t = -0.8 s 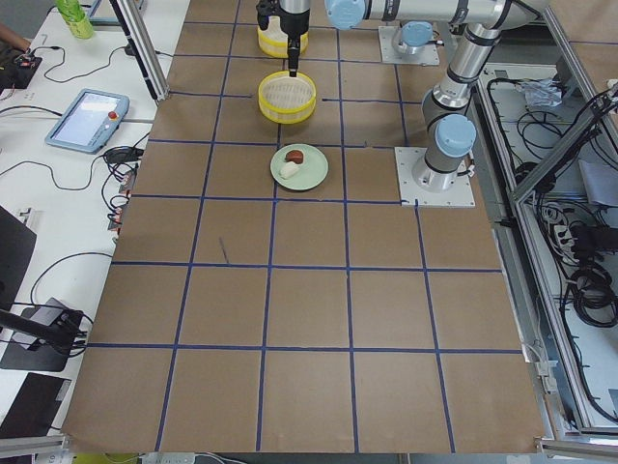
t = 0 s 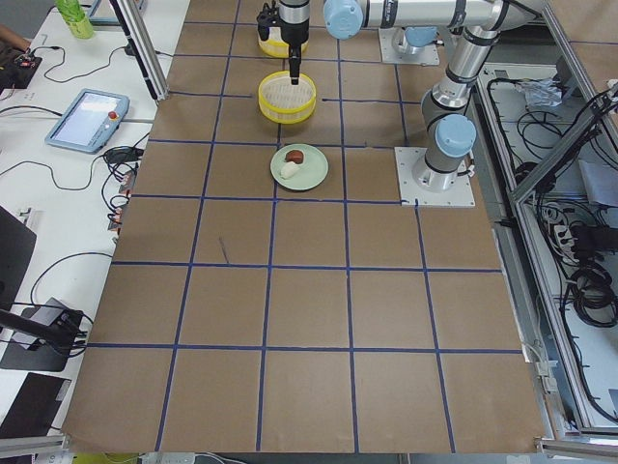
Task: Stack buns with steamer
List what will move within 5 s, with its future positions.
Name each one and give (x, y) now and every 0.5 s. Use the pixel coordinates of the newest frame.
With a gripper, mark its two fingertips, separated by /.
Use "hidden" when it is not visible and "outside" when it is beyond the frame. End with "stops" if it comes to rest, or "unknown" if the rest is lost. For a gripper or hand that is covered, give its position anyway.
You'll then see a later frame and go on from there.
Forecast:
white bun: (289, 170) (289, 170) (289, 170) (289, 170) (289, 170) (284, 153) (279, 120) (274, 87) hidden hidden hidden
yellow steamer basket: (283, 36) (283, 36) (283, 36) (283, 36) (283, 36) (283, 34) (283, 30) (283, 25) (282, 33) (280, 42) (280, 55)
left gripper: (295, 84)/(295, 77) (284, 108)/(283, 101) (282, 141)/(281, 133) (283, 163)/(283, 155) (287, 172)/(286, 164) (283, 155)/(284, 149) (279, 122)/(281, 116) (275, 89)/(278, 84) (273, 102)/(275, 96) (271, 116)/(272, 110) (271, 137)/(272, 130)
right gripper: outside outside outside (285, 24)/(285, 18) (284, 24)/(284, 18) (285, 22)/(284, 17) (285, 18)/(284, 14) (285, 14)/(285, 10) (285, 20)/(285, 17) (286, 28)/(286, 24) (287, 40)/(287, 36)

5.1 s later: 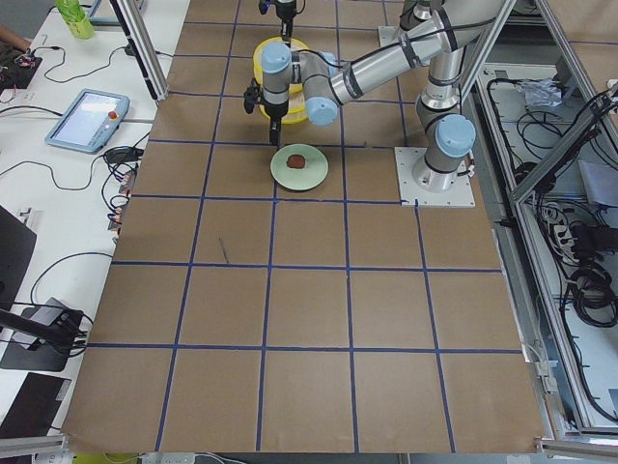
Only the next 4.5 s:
brown bun: (296, 161) (296, 161) (290, 162) (280, 132) (274, 93) (271, 73) (271, 74) (275, 75) (281, 75) (282, 75)
yellow steamer basket: (281, 61) (288, 74) (289, 79) stops
left gripper: (274, 145)/(275, 138) (292, 164)/(291, 154) (294, 166)/(292, 159) (287, 136)/(286, 130) (281, 98)/(283, 91) (277, 78)/(282, 71) (278, 78)/(282, 71) (279, 82)/(283, 74) (280, 88)/(283, 78) (270, 84)/(273, 74)
right gripper: (288, 46)/(288, 43) (292, 59)/(292, 56) (292, 65)/(292, 61) (291, 67)/(291, 64) (291, 68)/(291, 62) (288, 60)/(288, 54) (283, 46)/(283, 39) outside outside outside

